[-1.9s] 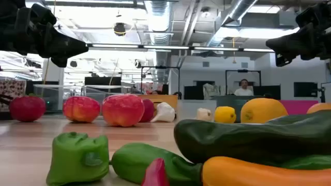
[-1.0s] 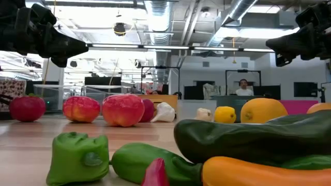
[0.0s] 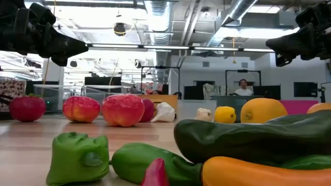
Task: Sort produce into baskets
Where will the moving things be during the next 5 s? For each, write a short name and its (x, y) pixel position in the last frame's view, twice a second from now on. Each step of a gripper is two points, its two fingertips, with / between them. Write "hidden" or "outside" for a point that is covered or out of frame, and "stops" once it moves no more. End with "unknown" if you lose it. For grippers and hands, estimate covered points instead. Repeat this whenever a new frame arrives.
robot's left gripper: (87, 49)/(85, 46) (87, 50)/(85, 45) (87, 50)/(84, 45) (87, 38)/(84, 30) (93, 31)/(81, 4) (119, 29)/(117, 3) (153, 50)/(155, 28) (138, 85)/(128, 87) (134, 94)/(124, 97) (132, 104)/(121, 109) (131, 107)/(123, 111)

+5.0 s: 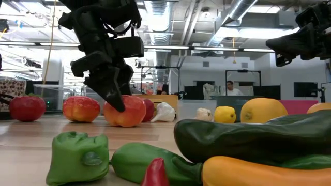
red apple: (125, 111) (122, 98) (120, 85) (118, 72) (119, 72) (119, 73) (115, 93) (110, 106) stops
robot's left gripper: (131, 107)/(123, 111) (148, 65)/(141, 64) (129, 58)/(127, 63) (119, 69)/(120, 74) (121, 70)/(119, 75) (121, 70)/(119, 75) (120, 69)/(119, 75) (120, 59)/(121, 60) (120, 39)/(123, 31) (128, 47)/(131, 36) (129, 49)/(131, 38)
robot's right gripper: (268, 44)/(266, 45) (268, 44)/(266, 45) (268, 44)/(266, 45) (268, 44)/(266, 45) (268, 43)/(266, 45) (268, 43)/(266, 45) (268, 43)/(266, 44) (268, 25)/(265, 27) outside/(265, 9) outside/(260, 9) (289, 35)/(275, 44)

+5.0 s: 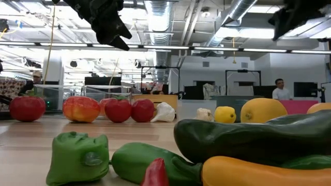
orange mango: (326, 116) (326, 116) (326, 116) (328, 116) (329, 116) (329, 116) (327, 115) (326, 110) (325, 105) (292, 83) (286, 81)
robot's right gripper: (289, 35)/(275, 44) (329, 74)/(306, 75) outside/(321, 92) outside/(324, 108) outside/(324, 108) outside/(324, 108) outside/(314, 110) outside/(324, 117) (330, 107)/(310, 104) (282, 84)/(274, 78) (280, 86)/(275, 80)

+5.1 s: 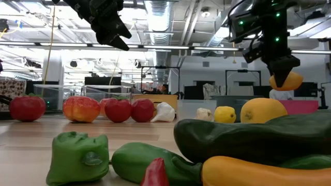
orange mango: (286, 81) (284, 81) (282, 81) (278, 81) (278, 83) hidden hidden hidden hidden hidden hidden
robot's left gripper: (128, 50)/(131, 38) (127, 51)/(128, 39) (117, 60)/(116, 50) (117, 60)/(116, 50) (117, 60)/(116, 50) (117, 60)/(116, 50) (91, 66)/(88, 57) (84, 82)/(74, 82) (89, 93)/(80, 96) (85, 103)/(76, 110) (84, 105)/(76, 111)
robot's right gripper: (281, 87)/(275, 80) (281, 87)/(277, 81) (274, 86)/(272, 78) (269, 87)/(268, 79) (269, 89)/(269, 82) (272, 92)/(271, 84) (273, 92)/(272, 84) (266, 87)/(265, 79) (246, 75)/(246, 69) (223, 62)/(225, 60) (209, 44)/(212, 48)

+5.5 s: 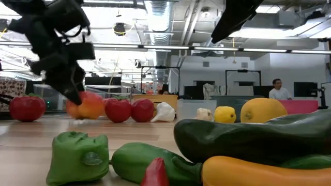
red-yellow apple: (85, 105) (97, 90) (109, 74) (116, 65) (115, 80) (111, 103) (103, 106) (97, 107) stops
yellow lemon: (225, 115) (225, 115) (225, 115) (225, 115) (225, 115) (225, 115) (227, 115) (232, 109) (254, 78) (266, 64) (269, 66)
robot's left gripper: (87, 102)/(82, 103) (120, 55)/(121, 50) (116, 60)/(120, 61) (111, 63)/(117, 64) stops
robot's right gripper: (211, 38)/(212, 43) (212, 37)/(212, 43) (211, 36)/(213, 44) (211, 37)/(213, 44) (206, 45)/(216, 54) (214, 95)/(233, 93) (222, 123)/(239, 116) (230, 121)/(238, 117) (253, 76)/(260, 74) (266, 69)/(271, 64) (271, 73)/(279, 67)

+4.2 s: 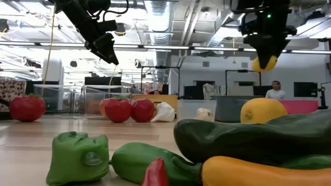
red tomato: (27, 108) (27, 108) (27, 108) (27, 108) (27, 108) (27, 108) (27, 108) (27, 108) (28, 109) (35, 105) (83, 79)
robot's left gripper: (110, 63)/(117, 65) (110, 63)/(117, 65) (111, 63)/(117, 65) (99, 52)/(99, 46) (43, 67)/(45, 64) (29, 82)/(31, 85) (41, 85)/(39, 87) (32, 96)/(26, 104) (27, 103)/(17, 114) (28, 107)/(19, 111) (95, 77)/(91, 70)
robot's right gripper: (263, 69)/(271, 65) (269, 71)/(275, 66) (272, 74)/(280, 68) (270, 74)/(279, 68) (264, 75)/(274, 69) stops

